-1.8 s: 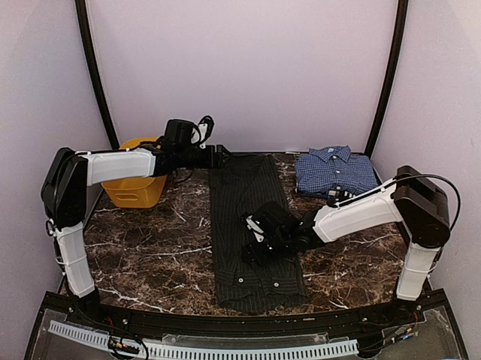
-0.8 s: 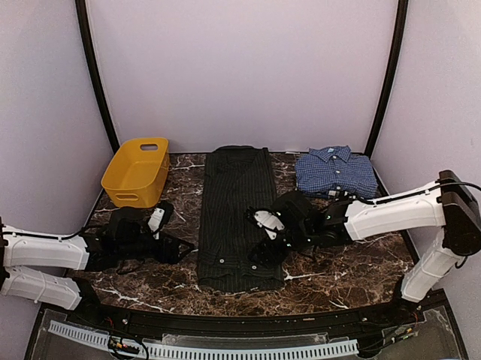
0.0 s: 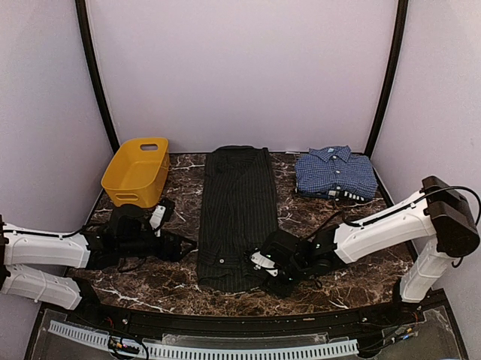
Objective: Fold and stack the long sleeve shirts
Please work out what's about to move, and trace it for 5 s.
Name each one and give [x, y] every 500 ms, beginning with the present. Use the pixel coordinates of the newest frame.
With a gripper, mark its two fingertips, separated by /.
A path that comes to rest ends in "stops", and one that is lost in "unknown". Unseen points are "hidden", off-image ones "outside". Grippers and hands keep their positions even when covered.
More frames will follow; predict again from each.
dark pinstriped shirt: [239, 219] [241, 223] [243, 226] [244, 227] [245, 229] [244, 231] [242, 233] [243, 227] [241, 223] stops
left gripper: [198, 243]/[195, 246] [205, 267]/[202, 271] [214, 289]/[210, 294] [219, 299]/[214, 304] [218, 301]/[212, 305] [221, 296]/[216, 300] [226, 285]/[223, 288] [222, 247]/[220, 249] [219, 243]/[217, 245] stops
right gripper: [261, 286]/[268, 292] [269, 289]/[275, 295] [276, 292]/[281, 297] [278, 292]/[282, 295] [282, 292]/[285, 296] [285, 292]/[289, 295] [285, 281]/[288, 284] [265, 224]/[268, 226] [281, 228]/[284, 231] [276, 232]/[279, 235] [273, 232]/[276, 235]

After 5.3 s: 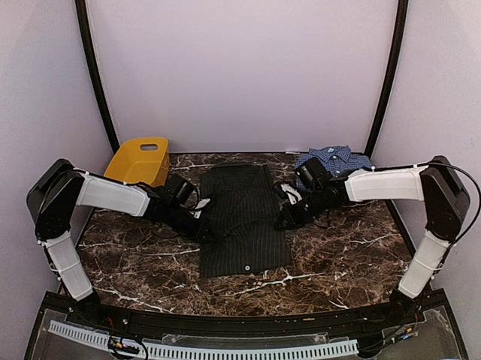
dark pinstriped shirt: [241, 221] [240, 209] [239, 208] [238, 207] [238, 206] [238, 205] [239, 208] [238, 226] [238, 233] stops
left gripper: [218, 238]/[216, 240] [215, 220]/[213, 222] [214, 215]/[212, 218] [214, 210]/[211, 213] [211, 195]/[209, 200] [222, 226]/[220, 231] [223, 236]/[220, 240] [216, 256]/[213, 261] [212, 253]/[209, 259] [212, 243]/[208, 251] [211, 252]/[208, 256]
right gripper: [274, 227]/[277, 229] [269, 207]/[272, 210] [268, 207]/[271, 211] [266, 208]/[270, 213] [260, 231]/[265, 236] [261, 234]/[266, 239] [267, 240]/[271, 246] [275, 259]/[280, 264] [275, 254]/[280, 260] [270, 242]/[274, 247] [269, 245]/[273, 249]

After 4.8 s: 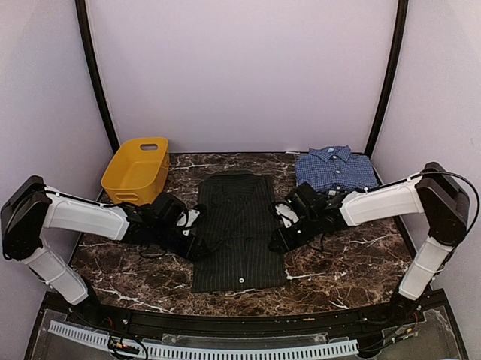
left gripper: [213, 250]/[210, 256] [208, 253]/[206, 256] [210, 233]/[207, 236] [208, 236]/[206, 239] [208, 238]/[205, 241] [208, 235]/[205, 240] [209, 233]/[205, 239] [219, 251]/[214, 256] [227, 271]/[220, 276] [232, 278]/[224, 283] [234, 275]/[227, 280]
right gripper: [268, 246]/[273, 250] [271, 245]/[274, 248] [270, 219]/[273, 222] [267, 221]/[271, 224] [265, 228]/[270, 232] [264, 243]/[269, 248] [262, 258]/[268, 263] [267, 256]/[273, 261] [271, 251]/[277, 256] [275, 248]/[280, 255] [280, 246]/[285, 252]

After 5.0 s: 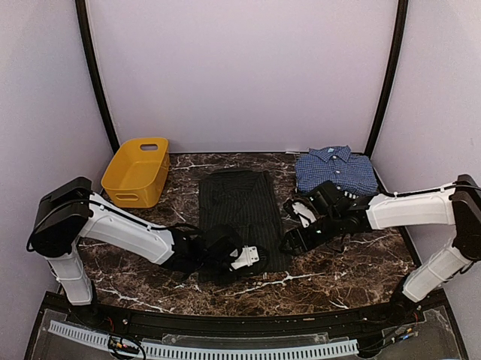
dark pinstriped shirt: [241, 227] [259, 252] [274, 273] [280, 270] [277, 257] [277, 257] [277, 258] [276, 257] [276, 255] [276, 255] [277, 251]
left gripper: [234, 275]/[227, 280] [261, 293]/[255, 297] [284, 300]/[280, 303] [284, 262]/[281, 264] [273, 244]/[270, 246] [272, 244]/[269, 247] [271, 245]/[268, 247] [266, 240]/[263, 243] [250, 243]/[248, 246] [242, 248]/[239, 251] [241, 242]/[239, 245]
right gripper: [280, 246]/[286, 252] [290, 230]/[294, 237] [299, 217]/[304, 224] [306, 209]/[310, 216] [304, 214]/[309, 220] [294, 231]/[297, 236] [292, 239]/[295, 242] [293, 238]/[295, 241] [294, 236]/[296, 239] [294, 234]/[297, 237] [297, 228]/[299, 231]

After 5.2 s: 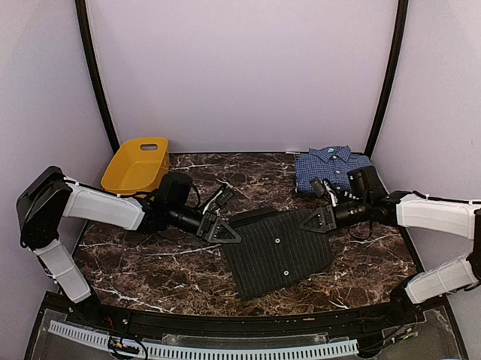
dark pinstriped shirt: [277, 249] [286, 257] [287, 254] [280, 249] [277, 245] [277, 245] [278, 245] [277, 245] [276, 245] [258, 247] [241, 262]
left gripper: [242, 238]/[240, 241] [248, 254]/[246, 257] [251, 247]/[248, 250] [245, 234]/[243, 237] [244, 223]/[241, 226] [239, 213]/[237, 216] [251, 232]/[248, 236] [250, 235]/[247, 239] [237, 202]/[235, 206] [219, 199]/[218, 203] [208, 218]/[206, 222]
right gripper: [298, 226]/[300, 229] [313, 235]/[314, 238] [308, 227]/[310, 230] [296, 221]/[299, 224] [295, 219]/[298, 223] [297, 231]/[302, 236] [299, 247]/[304, 252] [304, 243]/[308, 248] [284, 226]/[289, 232] [248, 240]/[253, 244] [236, 260]/[241, 264]

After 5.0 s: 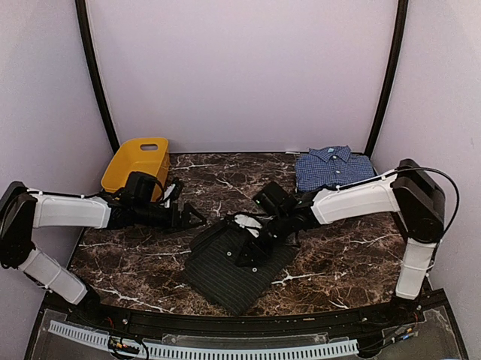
left gripper: [207, 220]/[205, 223] [218, 223]/[215, 228] [221, 229]/[218, 234] [223, 236]/[220, 240] [218, 238]/[215, 241] [216, 241]/[213, 244] [215, 244]/[212, 247] [214, 245]/[211, 248] [214, 240]/[211, 244] [218, 238]/[215, 241] [232, 245]/[229, 249]
right gripper: [235, 262]/[240, 265] [251, 275]/[256, 279] [256, 275]/[262, 279] [260, 273]/[265, 277] [263, 270]/[268, 274] [265, 268]/[270, 272] stops

